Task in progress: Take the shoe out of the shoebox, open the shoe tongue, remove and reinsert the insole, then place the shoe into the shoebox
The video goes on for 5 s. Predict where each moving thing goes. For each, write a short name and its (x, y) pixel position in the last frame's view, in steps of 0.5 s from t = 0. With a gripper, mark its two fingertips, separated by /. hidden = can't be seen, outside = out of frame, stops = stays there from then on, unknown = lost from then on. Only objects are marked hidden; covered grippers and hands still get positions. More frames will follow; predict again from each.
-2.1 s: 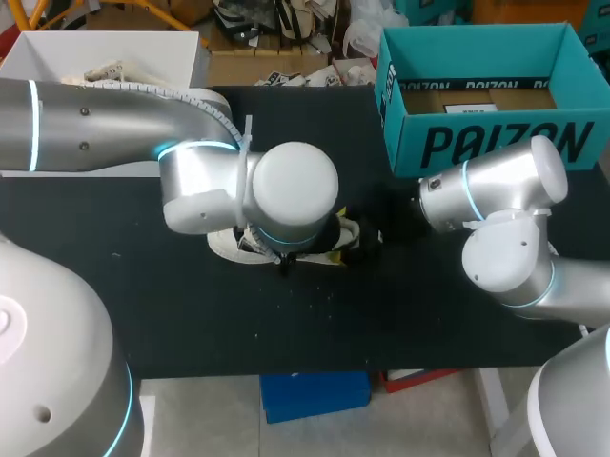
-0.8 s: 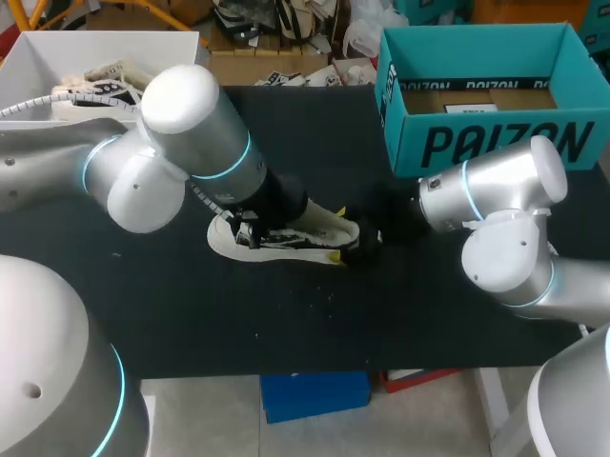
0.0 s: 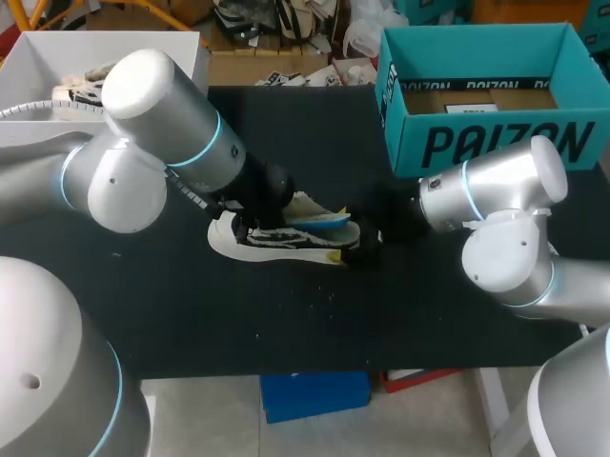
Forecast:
blue and white insole: (294, 226) (297, 228) (300, 231) (305, 228) (312, 210) (319, 185) (335, 152) (336, 147) (336, 142) (335, 136) (331, 125)
robot's left gripper: (282, 228)/(282, 229) (304, 230)/(298, 244) (318, 227)/(311, 242) (335, 223)/(330, 233) (335, 217)/(333, 221) (348, 173)/(346, 177) (364, 142)/(362, 146) (366, 133)/(364, 137) (350, 105)/(349, 109) (341, 96)/(341, 100) (329, 79)/(328, 82)

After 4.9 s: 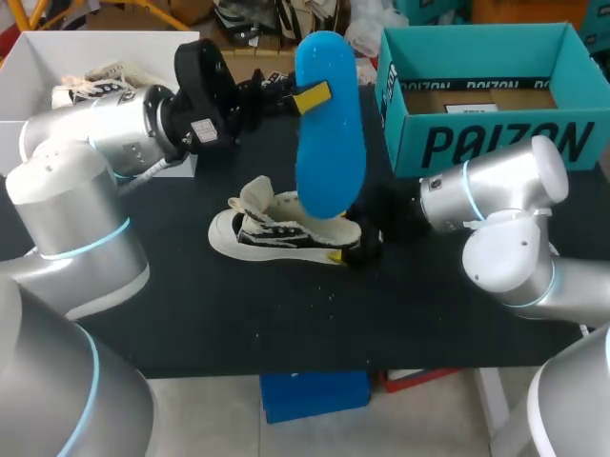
robot's right gripper: (328, 257)/(333, 226) (328, 257)/(333, 226) (345, 253)/(345, 214) (355, 237)/(349, 199) (343, 235)/(340, 198) (329, 233)/(328, 197) (317, 234)/(316, 197) (316, 232)/(318, 192) (317, 235)/(319, 195) (320, 244)/(324, 205) (328, 256)/(332, 218)

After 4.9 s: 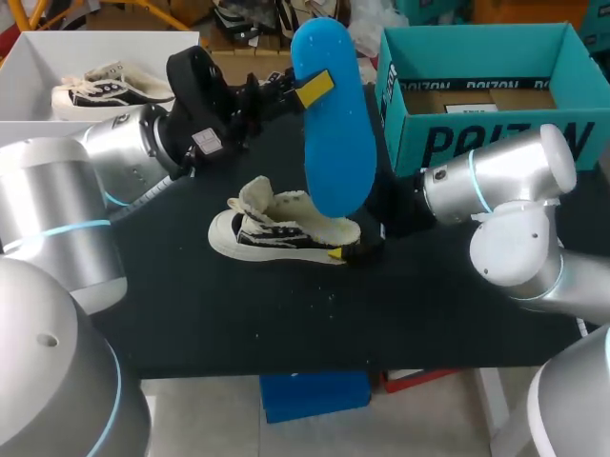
black and white sneaker: (284, 227) (284, 226) (284, 226) (285, 226) (285, 227) (285, 227) (285, 227) (286, 227) (287, 227) (306, 210) (323, 193)
robot's right gripper: (327, 254)/(331, 216) (329, 261)/(333, 224) (337, 262)/(337, 224) (348, 235)/(343, 198) (334, 220)/(328, 187) (312, 220)/(306, 191) (302, 229)/(298, 203) (296, 220)/(296, 218) (297, 219)/(297, 219) (329, 186)/(329, 186) (338, 182)/(339, 181)

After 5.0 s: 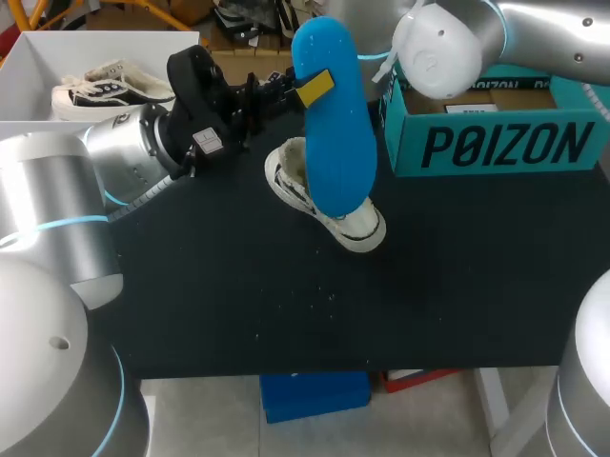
black and white sneaker: (323, 193) (314, 200) (308, 208) (314, 218) stops
blue and white insole: (335, 119) (335, 119) (335, 119) (335, 119) (335, 119) (335, 119) (341, 130) (342, 157) (337, 191) (331, 214) (323, 229)
robot's left gripper: (329, 72)/(329, 76) (329, 72)/(329, 76) (329, 72)/(329, 76) (329, 72)/(329, 76) (329, 72)/(329, 76) (329, 72)/(329, 76) (344, 85)/(344, 90) (336, 119)/(335, 125) (357, 148)/(356, 155) (322, 230)/(321, 236) (338, 247)/(336, 252)
robot's right gripper: (338, 182)/(339, 181) (335, 186)/(336, 186) (323, 205)/(324, 205) (319, 213)/(345, 213) (321, 190)/(366, 199) (333, 179)/(373, 192) (351, 162)/(383, 186) (372, 144)/(391, 174) stops

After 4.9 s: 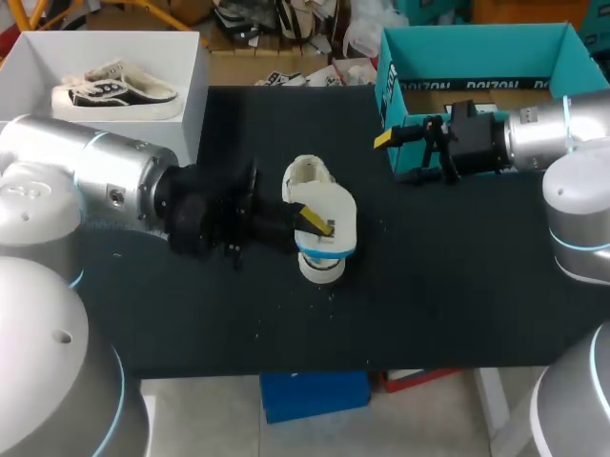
blue and white insole: (324, 220) (319, 264) (300, 268) (291, 265) (294, 260) (291, 238) (298, 207) (305, 202) stops
robot's left gripper: (329, 233)/(328, 239) (318, 306)/(317, 309) (292, 321)/(291, 323) (292, 305)/(292, 307) (294, 309)/(294, 310) (288, 282)/(288, 283) (300, 243)/(299, 245) (306, 239)/(306, 241) stops
robot's right gripper: (374, 146)/(390, 176) (375, 146)/(390, 176) (375, 145)/(391, 176) (375, 146)/(390, 176) (375, 146)/(390, 176) (374, 146)/(390, 176) (374, 146)/(390, 176) (367, 145)/(382, 174) (339, 161)/(349, 190) (316, 176)/(322, 193) (314, 184)/(315, 185)

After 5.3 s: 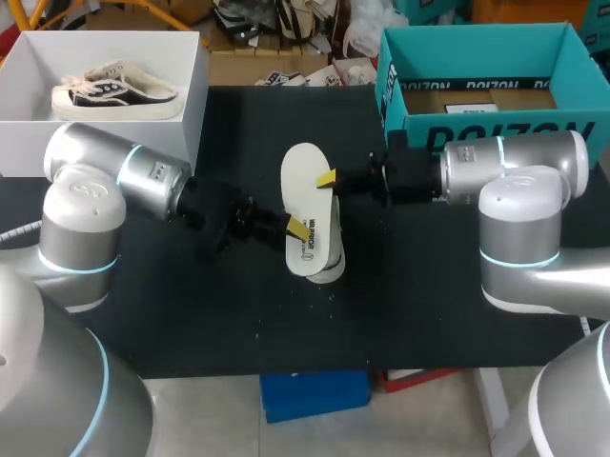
robot's left gripper: (307, 238)/(304, 247) (287, 226)/(263, 249) (304, 223)/(259, 238) (319, 225)/(264, 231) (329, 223)/(275, 219) (325, 183)/(274, 181) (316, 147)/(266, 148) (319, 129)/(271, 133) (324, 149)/(273, 153) (319, 180)/(265, 183) (321, 210)/(265, 213)

